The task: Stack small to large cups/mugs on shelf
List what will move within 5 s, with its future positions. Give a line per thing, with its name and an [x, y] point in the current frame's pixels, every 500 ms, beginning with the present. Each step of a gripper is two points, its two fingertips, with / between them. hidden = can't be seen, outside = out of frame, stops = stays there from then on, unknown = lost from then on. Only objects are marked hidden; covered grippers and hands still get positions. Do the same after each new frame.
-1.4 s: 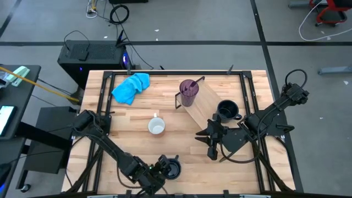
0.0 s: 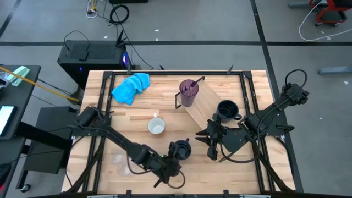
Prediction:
dark navy mug: [181, 150] [182, 148] [183, 146] [184, 145] [184, 145] [184, 145] [184, 143] [185, 142] [183, 147] [179, 155] [180, 155]
robot's left gripper: [184, 158]/[182, 166] [185, 156]/[183, 163] [178, 150]/[175, 155] [177, 146]/[174, 151] [186, 151]/[185, 160] [189, 151]/[188, 160] [190, 146]/[188, 154] [187, 148]/[186, 151] [180, 153]/[179, 155] [173, 162]/[172, 163] [176, 160]/[173, 163]

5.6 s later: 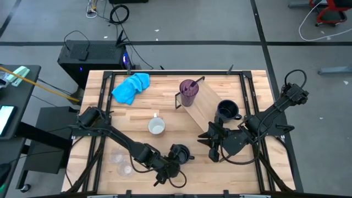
dark navy mug: [181, 155] [181, 153] [182, 152] [182, 151] [183, 151] [186, 148] [191, 143] [195, 138] [195, 137] stops
robot's left gripper: [182, 162]/[178, 169] [180, 160]/[178, 166] [179, 157]/[178, 161] [179, 158]/[178, 159] [176, 158]/[175, 159] [183, 156]/[183, 157] [191, 143]/[190, 144] stops
robot's right gripper: [198, 141]/[198, 137] [197, 140]/[198, 136] [198, 140]/[198, 136] [198, 140]/[198, 136] [201, 140]/[202, 136] [205, 130]/[205, 126] [209, 139]/[210, 135] [211, 147]/[212, 143] [209, 149]/[211, 140] [205, 148]/[207, 141] [204, 145]/[205, 143]

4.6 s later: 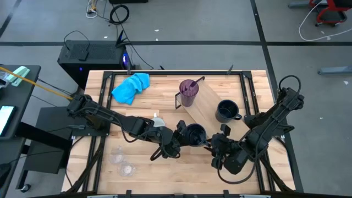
dark navy mug: [195, 136] [195, 135] [195, 135] [197, 133] [203, 132] [206, 130] [208, 128] [209, 126] stops
robot's left gripper: [190, 143]/[189, 144] [190, 142]/[189, 143] [191, 141]/[189, 143] [192, 142]/[188, 147] [175, 148]/[170, 155] [171, 150]/[167, 155] [174, 146]/[171, 151] [179, 137]/[178, 143] [182, 140]/[181, 146] [188, 137]/[187, 143] [196, 133]/[195, 139]
robot's right gripper: [204, 147]/[206, 141] [204, 145]/[205, 143] [204, 145]/[205, 143] [205, 144]/[206, 142] [212, 143]/[212, 141] [215, 144]/[216, 142] [216, 142]/[217, 140] [214, 137]/[215, 135] stops

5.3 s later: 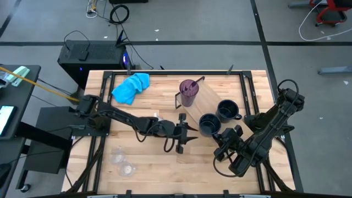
robot's left gripper: [198, 131]/[197, 138] [200, 130]/[200, 136] [201, 127]/[201, 133] stops
robot's right gripper: [214, 138]/[216, 135] [214, 138]/[218, 134] [215, 137]/[219, 133] [217, 136]/[220, 132] [219, 135]/[222, 132] [221, 133]/[223, 131] [219, 135]/[223, 132] [220, 134]/[224, 130] [222, 135]/[225, 131] [219, 135]/[222, 130] [218, 134]/[220, 130]

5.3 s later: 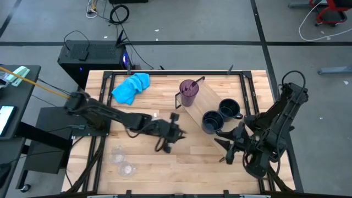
robot's left gripper: [186, 135]/[185, 138] [152, 139]/[151, 143] [157, 128]/[157, 138] [161, 123]/[162, 133] [162, 125]/[162, 133] [153, 129]/[152, 134] [148, 130]/[146, 133] [155, 128]/[154, 136] [159, 123]/[160, 130] [158, 127]/[157, 132] [150, 136]/[149, 138]
robot's right gripper: [214, 139]/[217, 134] [210, 142]/[213, 137] [205, 138]/[208, 132] [202, 125]/[206, 121] stops

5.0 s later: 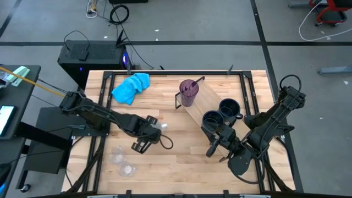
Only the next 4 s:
white and orange mug: [155, 128] [154, 128] [154, 129] [154, 129] [154, 129] [154, 127] [156, 128] [163, 132] [170, 135]
robot's left gripper: [150, 136]/[149, 138] [149, 134]/[145, 140] [147, 132]/[139, 134] [147, 129]/[141, 131] [148, 128]/[142, 129] [147, 127]/[143, 128] [147, 132]/[146, 132] [150, 137]/[149, 138] [161, 139]/[161, 139]

